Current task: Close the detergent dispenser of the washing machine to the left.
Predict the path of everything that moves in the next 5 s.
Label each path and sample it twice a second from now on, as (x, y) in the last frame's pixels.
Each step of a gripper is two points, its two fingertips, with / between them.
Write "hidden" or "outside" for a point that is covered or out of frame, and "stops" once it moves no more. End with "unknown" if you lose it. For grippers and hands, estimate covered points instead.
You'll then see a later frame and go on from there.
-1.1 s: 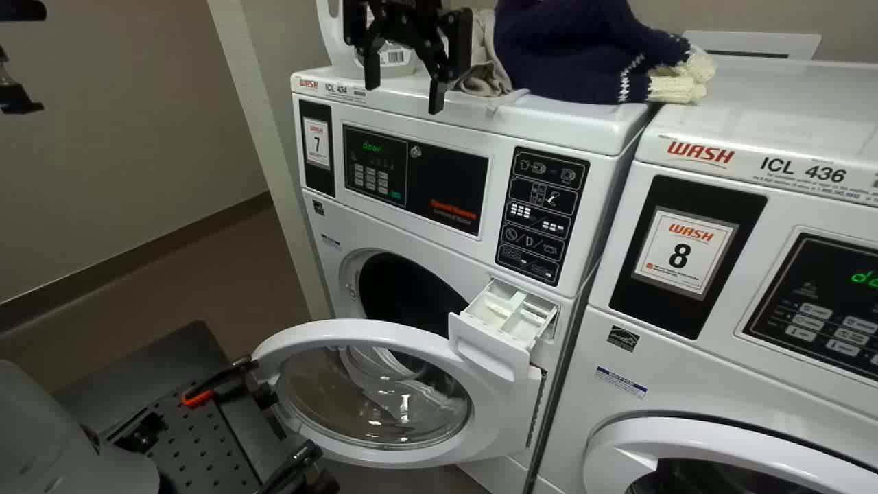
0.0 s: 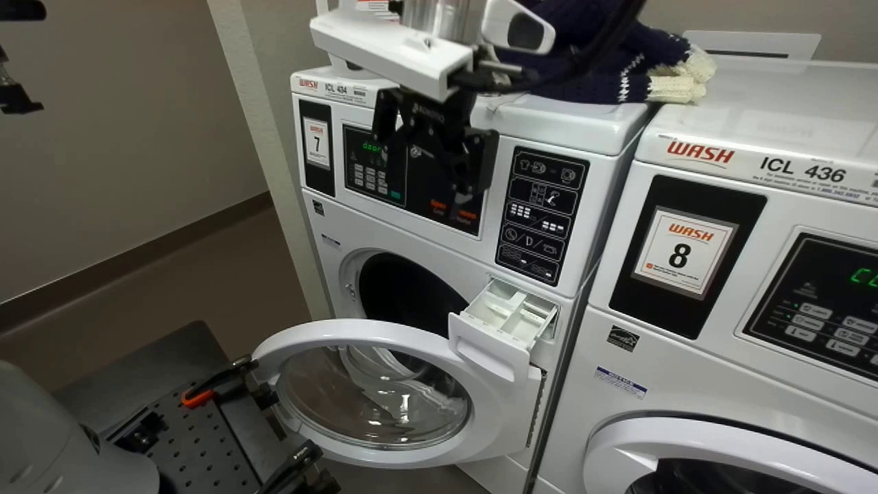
white detergent dispenser drawer: (502, 328) (502, 328) (502, 328) (502, 328) (502, 328) (503, 327) (511, 319) (516, 314) (523, 307) stops
gripper: (451, 215)/(396, 184) (472, 292)/(421, 255) (479, 354)/(431, 313) (484, 390)/(435, 349) (491, 405)/(444, 367) (500, 387)/(455, 356) (516, 378)/(471, 351) (523, 370)/(479, 344) (534, 341)/(490, 319) (523, 316)/(480, 299) (502, 299)/(459, 279)

